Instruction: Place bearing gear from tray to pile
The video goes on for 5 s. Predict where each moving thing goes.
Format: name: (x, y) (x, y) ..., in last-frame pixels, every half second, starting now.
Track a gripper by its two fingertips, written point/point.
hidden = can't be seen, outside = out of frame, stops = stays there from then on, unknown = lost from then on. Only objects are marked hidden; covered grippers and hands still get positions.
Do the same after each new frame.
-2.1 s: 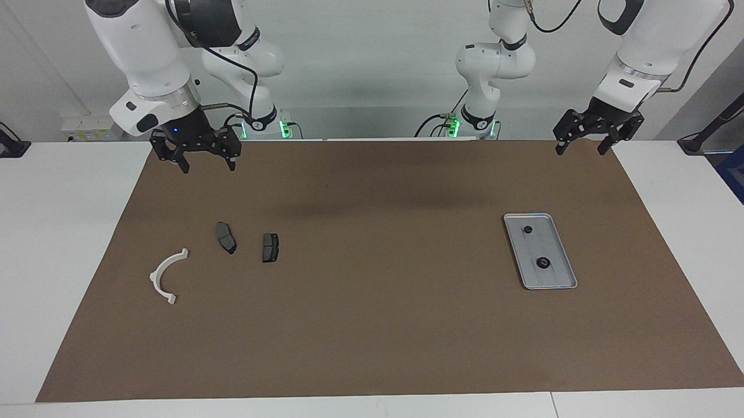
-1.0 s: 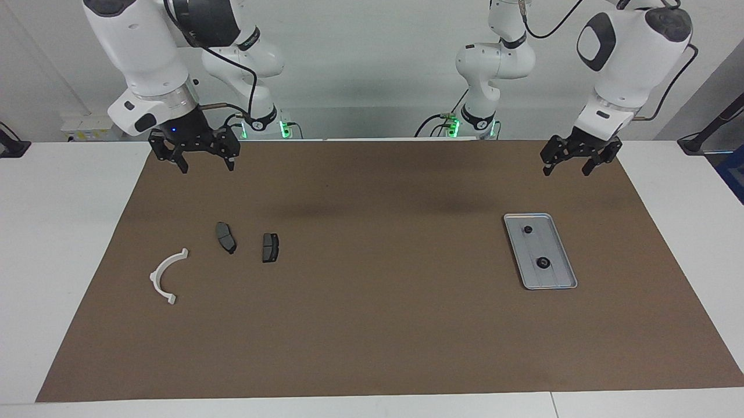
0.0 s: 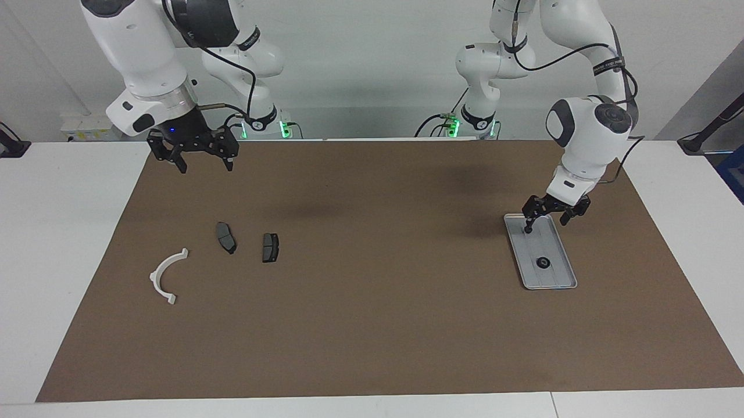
small black bearing gear: (528, 230) (528, 230) (528, 230) (528, 230) (528, 230) (528, 230) (528, 227) (440, 224) (401, 233) (393, 236) (391, 238)
robot's left gripper: (526, 227)/(557, 225) (521, 224)/(550, 223) (519, 224)/(546, 223) (517, 229)/(543, 227) (520, 231)/(537, 230) (526, 232)/(533, 232) (520, 228)/(528, 227) (442, 225)/(449, 222) (399, 235)/(406, 233) (388, 238)/(395, 235) (385, 240)/(392, 238)
robot's right gripper: (187, 171)/(229, 169) (198, 196)/(238, 194) (215, 220)/(252, 220) (223, 236)/(259, 237) stops

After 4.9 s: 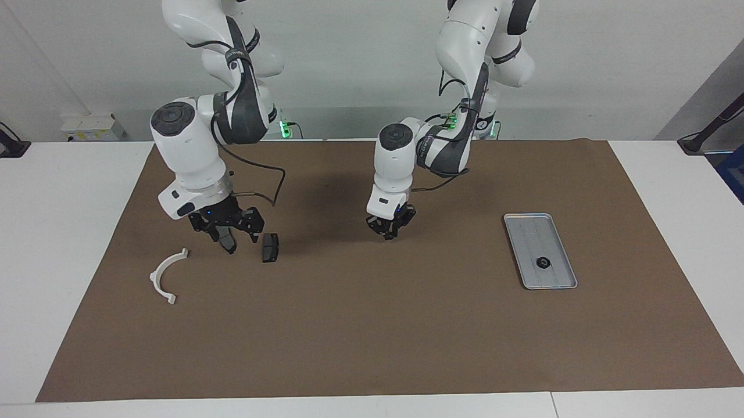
robot's left gripper: (385, 240)/(392, 237) (386, 241)/(393, 239) (379, 243)/(400, 237) (415, 247)/(441, 240) (487, 254)/(515, 249) (532, 253)/(559, 251) (545, 249)/(572, 249) (540, 254)/(566, 254) (536, 259)/(561, 258) (528, 260)/(553, 261) (530, 262)/(549, 262)
robot's right gripper: (218, 239)/(254, 240) (218, 239)/(254, 240) (219, 239)/(254, 240) (245, 233)/(279, 238) (302, 217)/(333, 225) (345, 213)/(375, 221) (365, 216)/(395, 228) (378, 236)/(406, 249) (377, 236)/(404, 249) (381, 237)/(401, 246) (389, 239)/(396, 243)

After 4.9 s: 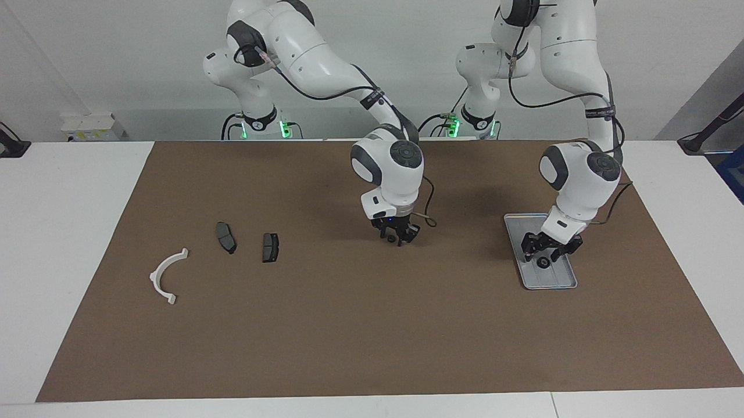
small black bearing gear: (391, 239) (391, 239) (365, 241) (306, 252) (222, 276) (209, 292) (210, 297) stops
large black bearing gear: (543, 262) (543, 262) (543, 261) (499, 251) (408, 231) (384, 226) stops
robot's left gripper: (529, 262)/(551, 262) (535, 263)/(546, 263) (537, 262)/(548, 262) (483, 253)/(495, 252) (398, 230)/(408, 228) (375, 228)/(385, 226) (371, 230)/(381, 228) (369, 232)/(385, 229) (380, 240)/(407, 235) (471, 247)/(502, 241) (558, 231)/(589, 224)
robot's right gripper: (386, 238)/(398, 244) (387, 240)/(394, 243) (358, 242)/(366, 245) (276, 250)/(286, 250) (216, 278)/(225, 276) (205, 299)/(214, 298) (205, 301)/(214, 300) (196, 300)/(226, 295) (199, 279)/(236, 272) (256, 241)/(292, 246) (330, 213)/(360, 227)

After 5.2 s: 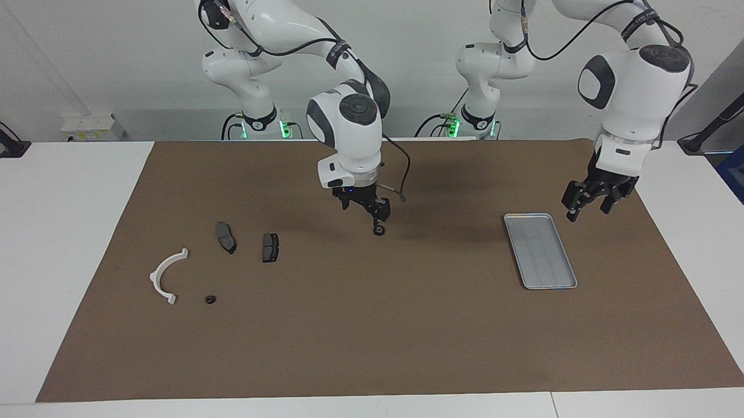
large black bearing gear: (379, 230) (379, 230) (379, 230) (379, 230) (379, 230) (351, 236) (282, 262) (258, 281) (250, 292) stops
robot's left gripper: (574, 219)/(605, 211) (591, 183)/(624, 176) (607, 159)/(639, 153) (588, 150)/(620, 145) (586, 148)/(622, 144) (586, 147)/(624, 144) (584, 149)/(622, 146) (583, 151)/(622, 148) (579, 151)/(618, 149) stops
robot's right gripper: (348, 209)/(376, 224) (375, 218)/(401, 232) (367, 227)/(392, 241) (369, 229)/(388, 239) (374, 232)/(383, 237) (355, 234)/(365, 239) (275, 263)/(288, 265) (247, 290)/(260, 290) (243, 297)/(255, 296) (235, 295)/(263, 295) (226, 288)/(261, 288)

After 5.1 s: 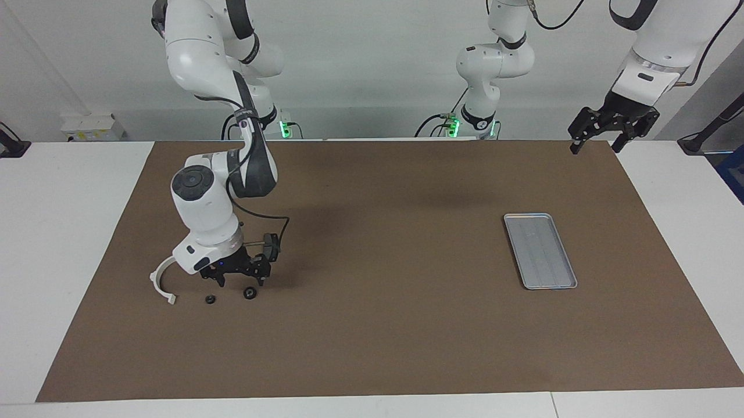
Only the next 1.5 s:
robot's right gripper: (224, 285)/(260, 284) (204, 253)/(243, 252) (195, 176)/(238, 176) (195, 149)/(237, 149)

